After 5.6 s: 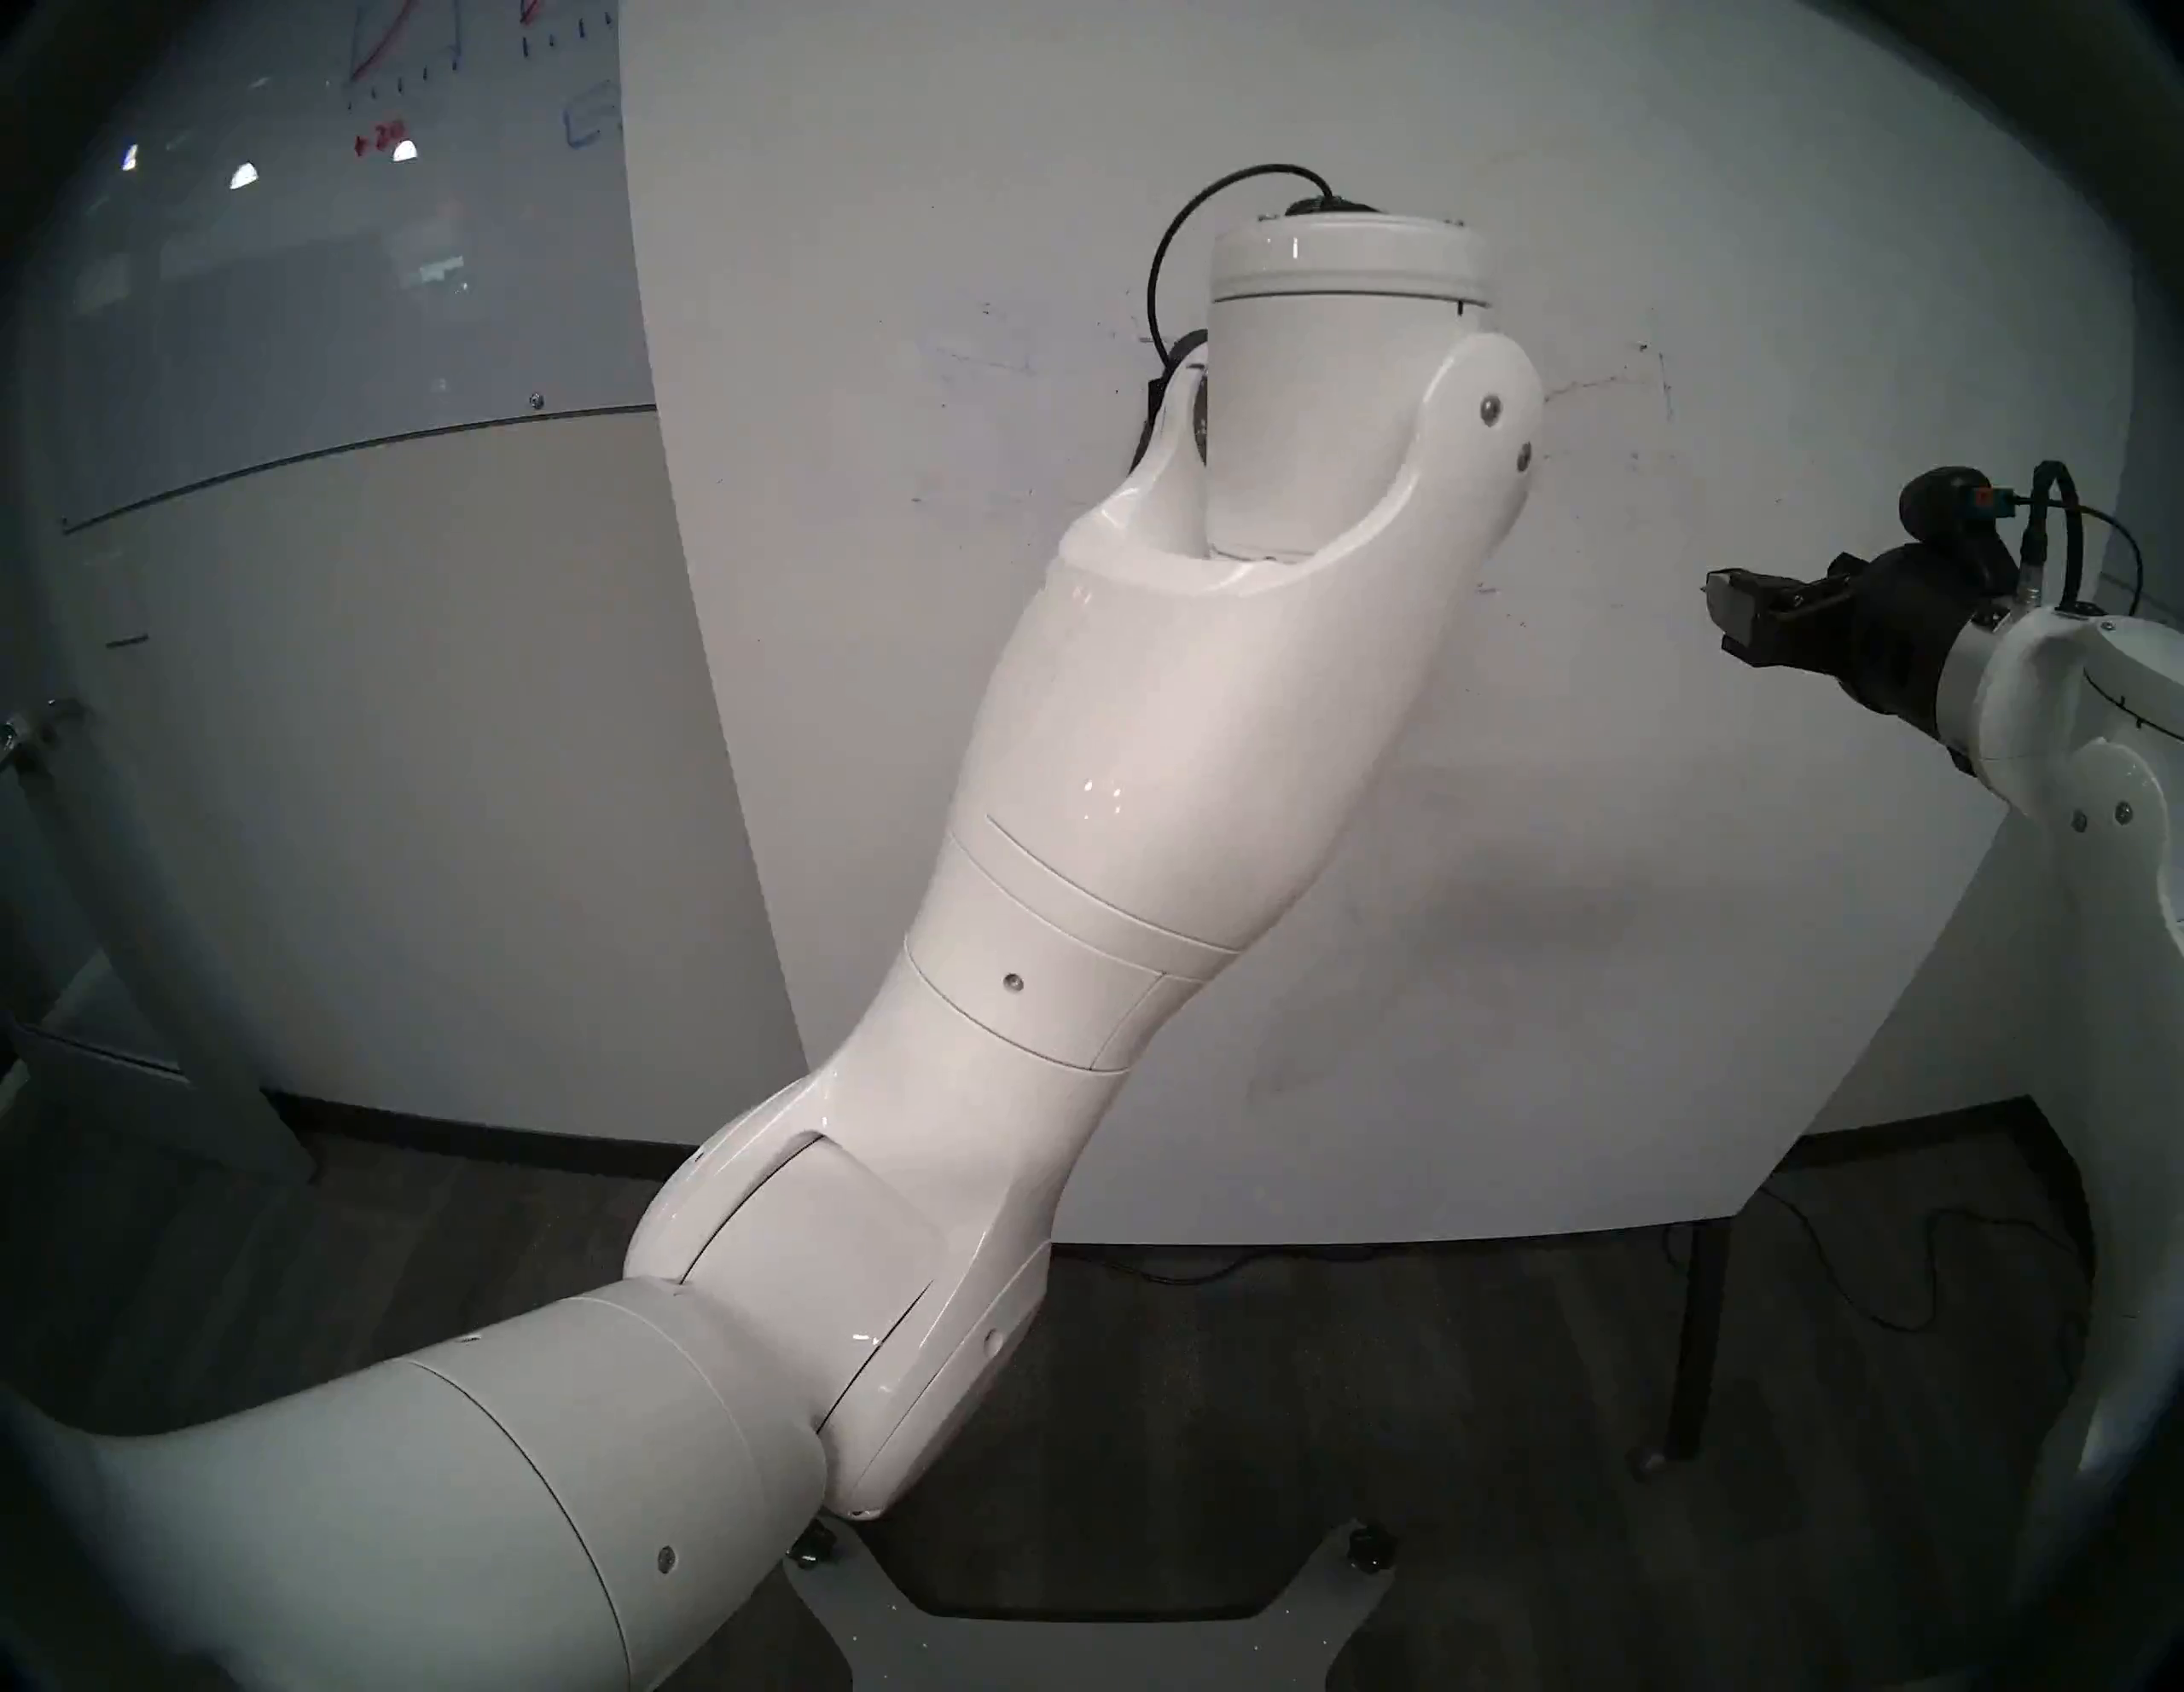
black whiteboard eraser: (1187, 420) (1188, 440) (1194, 440) (1174, 430) (1174, 430) (1168, 422) (1142, 377) (1123, 313) (1108, 240) (1107, 256) (1110, 359)
robot's left gripper: (1245, 381)/(1383, 382) (1213, 424)/(1347, 440) (1173, 411)/(1303, 434) (1113, 430)/(1235, 450) (1125, 430)/(1249, 447) (1154, 434)/(1226, 443) (1117, 394)/(1192, 396) (1096, 326)/(1173, 324) (1080, 234)/(1160, 233) (1086, 252)/(1165, 246) (1106, 396)/(1178, 389)

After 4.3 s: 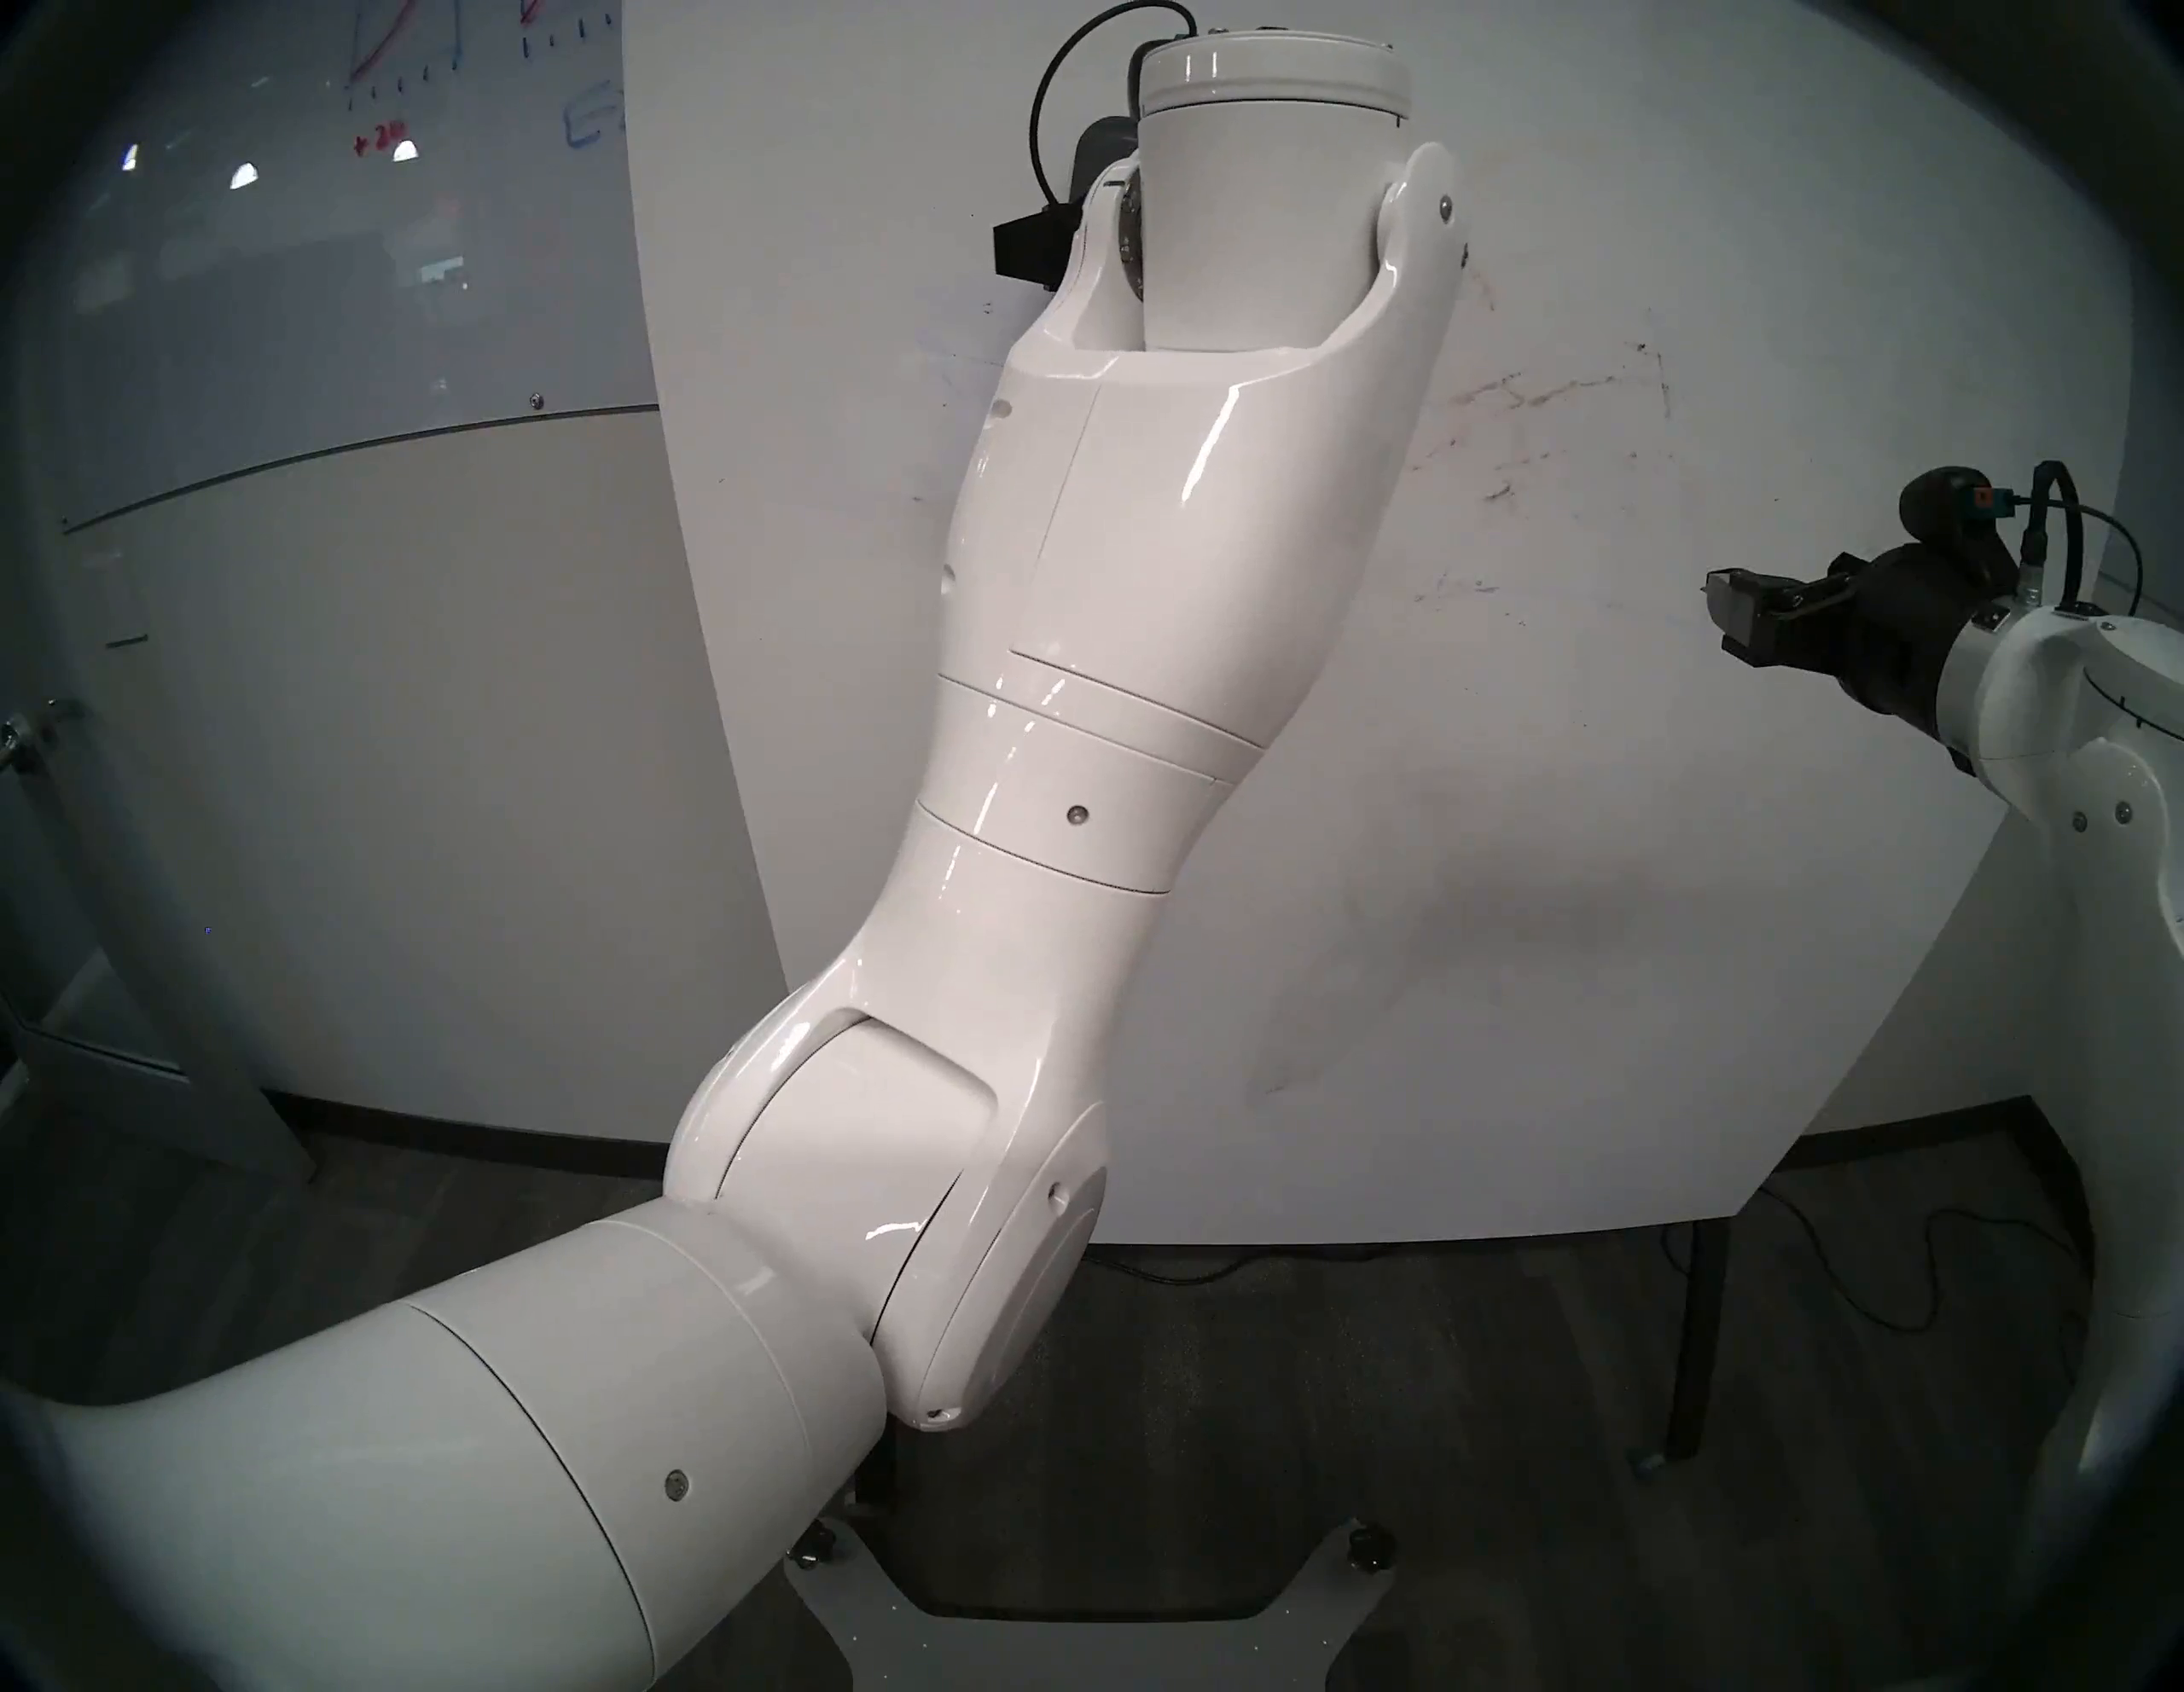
black whiteboard eraser: (1106, 222) (1109, 307) (1113, 437) (1088, 541) (1078, 634) (1078, 675) (1061, 634) (1075, 573) (1090, 512) hidden hidden
robot's left gripper: (1087, 232)/(1166, 229) (1100, 336)/(1174, 328) (1099, 455)/(1169, 450) (1066, 554)/(1133, 550) (1059, 640)/(1123, 637) (1061, 682)/(1123, 679) (1038, 636)/(1101, 632) (1051, 589)/(1116, 585) (1072, 499)/(1140, 495) (1088, 528)/(1155, 521) (1110, 619)/(1175, 612)

